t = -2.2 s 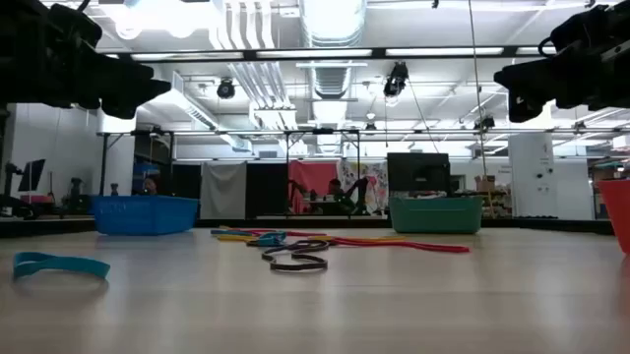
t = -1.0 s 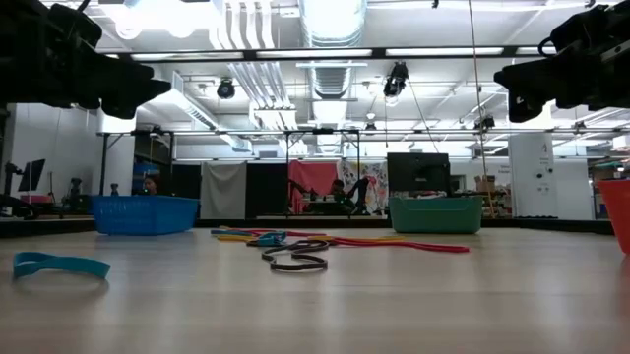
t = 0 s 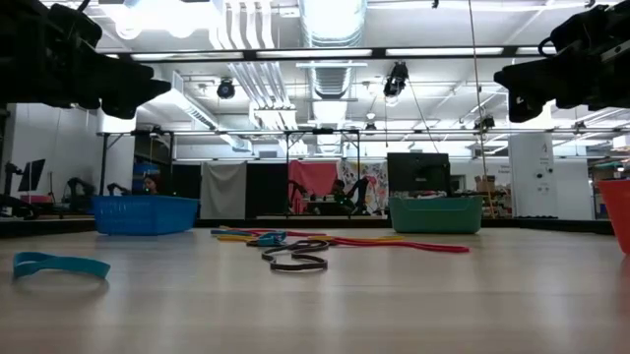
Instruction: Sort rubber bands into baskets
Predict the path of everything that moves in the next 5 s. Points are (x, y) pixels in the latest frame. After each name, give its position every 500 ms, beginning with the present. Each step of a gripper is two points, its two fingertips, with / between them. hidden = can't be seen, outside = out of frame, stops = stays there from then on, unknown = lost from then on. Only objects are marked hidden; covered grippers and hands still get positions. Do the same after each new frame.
robot's left gripper: (168, 87)/(153, 76) (167, 87)/(152, 76) (168, 87)/(153, 76) (168, 87)/(153, 76) (167, 87)/(153, 76) (167, 87)/(153, 76) (168, 79)/(153, 66) (173, 57)/(159, 32) (199, 91)/(191, 71) (210, 120)/(206, 101) (220, 126)/(218, 106)
robot's right gripper: (500, 87)/(497, 89) (500, 87)/(497, 89) (500, 87)/(497, 89) (500, 87)/(497, 89) (500, 87)/(497, 89) (500, 87)/(497, 89) (500, 87)/(497, 89) (485, 55)/(482, 58) (446, 46)/(444, 50) (419, 60)/(417, 64) (384, 62)/(384, 65)

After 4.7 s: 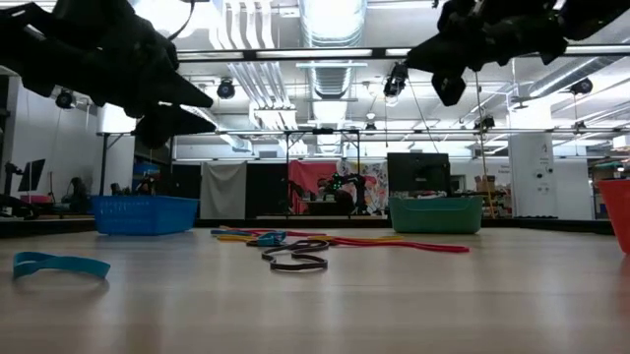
red rubber band: (390, 244) (390, 244) (390, 244) (390, 244) (390, 244) (390, 244) (390, 244) (390, 244) (389, 243) (368, 209) (344, 207)
robot's left gripper: (215, 126)/(212, 105) (234, 113)/(234, 95) (215, 139)/(214, 126) (212, 149)/(210, 137) (230, 138)/(232, 133) (245, 122)/(246, 117) (247, 117)/(249, 112) (250, 113)/(252, 107) (246, 119)/(249, 112) (246, 112)/(245, 98) (248, 86)/(243, 65)
robot's right gripper: (406, 57)/(405, 61) (365, 63)/(365, 66) (353, 83)/(353, 85) (357, 116)/(356, 118) (370, 164)/(368, 165) (379, 199)/(379, 199) (373, 228)/(372, 223) (380, 278)/(378, 270) (372, 281)/(372, 281) (352, 178)/(352, 178) (359, 95)/(359, 95)

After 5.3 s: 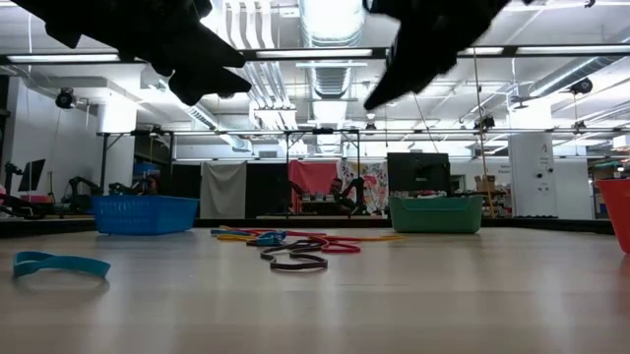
red rubber band: (331, 244) (331, 244) (331, 244) (336, 244) (341, 245) (350, 244) (361, 242) (370, 241) (370, 241) (369, 241) (386, 209)
robot's left gripper: (248, 85)/(243, 64) (246, 89)/(241, 68) (246, 89)/(241, 69) (246, 94)/(244, 77) (246, 95)/(243, 78) stops
robot's right gripper: (368, 108)/(368, 108) (344, 212)/(346, 211) (322, 249)/(332, 247) (334, 250)/(336, 249) (359, 251)/(361, 248) (368, 257)/(368, 254) (398, 219)/(398, 219) (403, 202)/(403, 201) (387, 264)/(386, 253) (396, 305)/(396, 304) (373, 207)/(373, 207)

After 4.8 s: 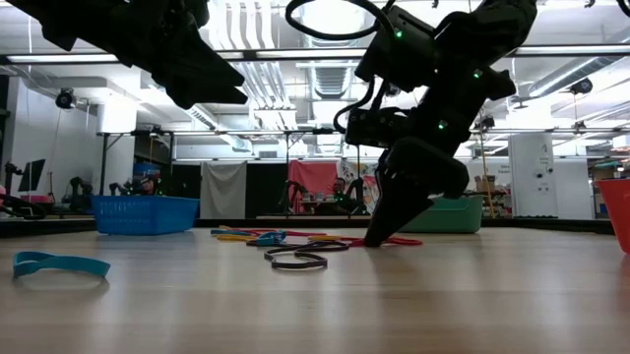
red rubber band: (368, 242) (412, 159) (512, 145) (569, 34) hidden (616, 112) (622, 133) hidden hidden hidden hidden
robot's right gripper: (378, 259)/(378, 259) (384, 130)/(384, 130) (494, 65)/(494, 65) outside outside outside outside outside outside outside outside

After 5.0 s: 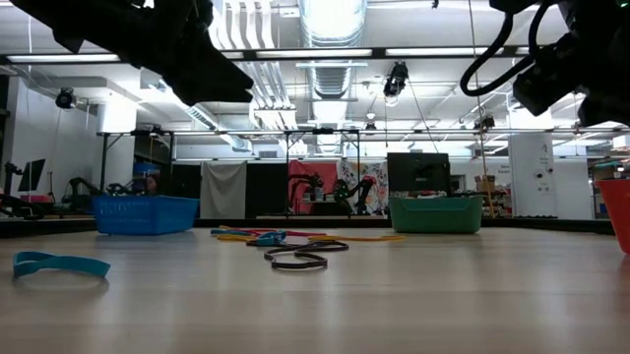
robot's left gripper: (250, 97)/(251, 86) (248, 102)/(249, 89) (246, 103)/(245, 86) (238, 130)/(238, 115) (248, 146)/(246, 138) (224, 181)/(214, 175) (240, 203)/(228, 207) (226, 234)/(212, 242) (235, 230)/(220, 239) (234, 233)/(221, 241) (236, 238)/(229, 243)
robot's right gripper: outside outside (456, 140)/(451, 140) (352, 76)/(355, 72) (340, 124)/(340, 123) (354, 135)/(353, 135) (356, 135)/(355, 134) (363, 113)/(363, 113) (366, 123)/(365, 123) stops

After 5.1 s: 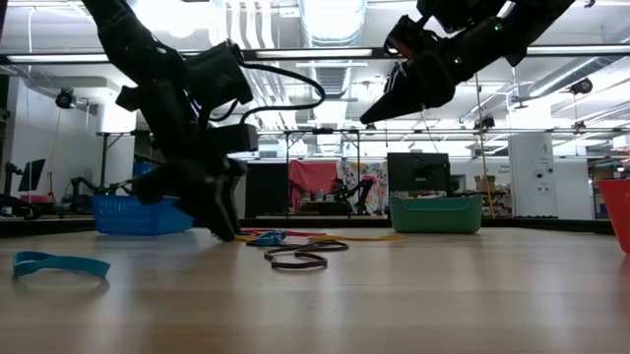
yellow rubber band: (241, 235) (241, 235) (239, 198) (204, 161) (169, 169) (160, 179) (158, 185) (157, 194) (156, 199) hidden hidden
robot's left gripper: (233, 245)/(228, 248) (232, 241)/(232, 241) (243, 173)/(243, 173) (204, 124)/(204, 124) (169, 131)/(169, 131) (162, 146)/(162, 146) (154, 163)/(154, 163) (152, 182)/(152, 182) (146, 192)/(146, 192) (144, 191)/(146, 192) (168, 166)/(173, 168)
robot's right gripper: (363, 119)/(362, 119) (361, 117)/(361, 117) (362, 118)/(361, 117) (362, 118)/(361, 117) (362, 118)/(361, 117) (362, 118)/(361, 118) (363, 120)/(363, 120) (386, 126)/(385, 126) (389, 121)/(388, 122) stops

